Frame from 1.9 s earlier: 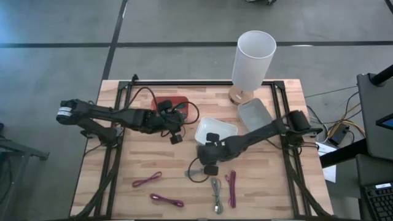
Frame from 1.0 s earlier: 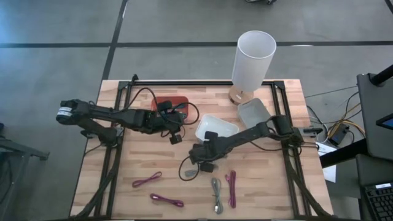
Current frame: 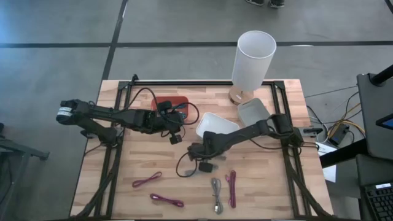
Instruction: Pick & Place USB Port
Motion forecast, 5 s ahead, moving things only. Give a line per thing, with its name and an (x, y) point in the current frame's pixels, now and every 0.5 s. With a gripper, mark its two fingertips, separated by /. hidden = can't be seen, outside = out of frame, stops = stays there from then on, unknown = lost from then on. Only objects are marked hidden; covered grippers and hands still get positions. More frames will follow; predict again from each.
grey USB cable: (210, 155) hidden hidden hidden hidden (216, 136) stops
robot's left gripper: (182, 118)/(183, 122) (182, 118)/(183, 122) (182, 118)/(183, 122) (182, 118)/(183, 122) (182, 118)/(183, 122) (182, 118)/(183, 122) (182, 118)/(183, 122) (182, 118)/(183, 122) (182, 118)/(184, 122) (186, 132)/(188, 136) (192, 157)/(192, 162)
robot's right gripper: (204, 153)/(204, 153) (207, 142)/(207, 142) (207, 135)/(207, 135) (212, 129)/(212, 129) (213, 129)/(213, 129) (211, 131)/(211, 131) (211, 132)/(211, 132) (211, 133)/(211, 133) (209, 133)/(210, 130) (209, 134)/(210, 131) (221, 148)/(221, 145)

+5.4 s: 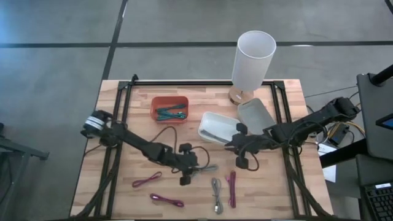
grey USB cable: (201, 171) (201, 170) (201, 164) (202, 152) (202, 146) (203, 144) (204, 143) (205, 142) (211, 133) (218, 127) (220, 126)
robot's left gripper: (198, 166)/(198, 170) (196, 168)/(196, 172) (198, 164)/(198, 164) (197, 150)/(197, 151) (195, 143)/(195, 144) (198, 142)/(198, 143) (199, 142)/(199, 143) (199, 141)/(199, 143) (198, 130)/(199, 135) stops
robot's right gripper: (225, 149)/(225, 146) (226, 149)/(226, 146) (225, 149)/(226, 146) (222, 150)/(222, 148) (215, 154)/(214, 149) (209, 150)/(209, 142) (208, 142)/(208, 138) (208, 140)/(208, 139) (216, 133)/(216, 132) (221, 130)/(222, 129) (224, 131)/(225, 130)

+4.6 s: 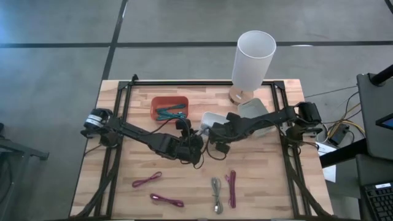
robot's left gripper: (198, 131)/(199, 135) (198, 131)/(199, 136) (198, 131)/(199, 135) (198, 131)/(199, 135) (196, 132)/(197, 136) (191, 140)/(192, 144) (192, 145)/(192, 150) (191, 154)/(190, 159) (189, 164)/(188, 169) (185, 167)/(183, 172) (184, 167)/(182, 172)
robot's right gripper: (223, 131)/(224, 130) (223, 130)/(224, 129) (223, 129)/(224, 127) (223, 131)/(225, 127) (221, 130)/(223, 125) (221, 146)/(223, 140) (220, 157)/(221, 152) (220, 167)/(223, 162) (216, 182)/(218, 178) (210, 189)/(212, 184) (215, 183)/(219, 179)

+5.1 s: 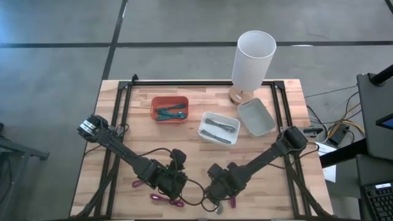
grey USB cable: (217, 196) (217, 196) (217, 196) (216, 193) (215, 183) (214, 165) hidden hidden hidden hidden hidden
robot's right gripper: (216, 183)/(220, 179) (217, 181)/(221, 178) (214, 182)/(215, 180) (213, 181)/(213, 181) (206, 175)/(206, 175) (215, 149)/(215, 149) (210, 126)/(210, 126) (216, 120)/(216, 120) (218, 121)/(218, 121) (218, 124)/(219, 122) (211, 130)/(214, 126)

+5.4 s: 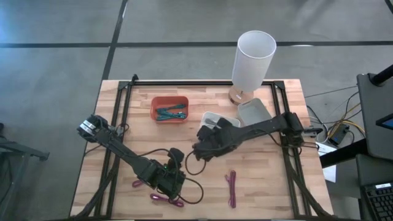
purple USB cable: (232, 188) (232, 188) (232, 188) (232, 188) (232, 188) (232, 188) (232, 188) (233, 188) (236, 187) (239, 187) (241, 153)
robot's left gripper: (181, 165)/(180, 170) (181, 165)/(180, 170) (180, 165)/(178, 169) (172, 160)/(170, 166) (167, 158)/(166, 163) stops
robot's right gripper: (209, 138)/(212, 134) (222, 155)/(226, 151) (230, 165)/(233, 162) (234, 173)/(238, 170) (230, 176)/(234, 173) (238, 166)/(242, 165) (230, 174)/(233, 172) (233, 175)/(237, 174) (233, 175)/(236, 174) (234, 173)/(234, 173) (234, 142)/(235, 141)

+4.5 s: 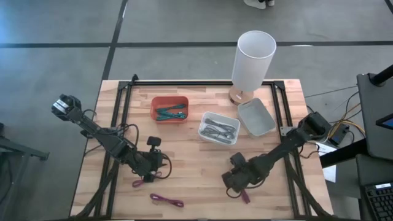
purple USB cable: (239, 187) (241, 153) (246, 129) (254, 114) (254, 120) (254, 123) (255, 125) stops
robot's left gripper: (168, 159)/(167, 164) (168, 159)/(167, 164) (168, 159)/(167, 164) (168, 159)/(167, 164) (168, 159)/(167, 164) (169, 159)/(168, 165) (169, 159)/(168, 165) (169, 159)/(168, 165) (171, 166)/(170, 172) (168, 185)/(165, 190) (161, 194)/(158, 200)
robot's right gripper: (234, 173)/(234, 173) (234, 142)/(235, 141) (239, 116)/(240, 116) (251, 103)/(252, 103) (257, 107)/(258, 107) (256, 108)/(257, 108) (255, 113)/(256, 113) (254, 117)/(258, 116) (242, 112)/(248, 110) (240, 114)/(245, 112) (236, 116)/(240, 113)

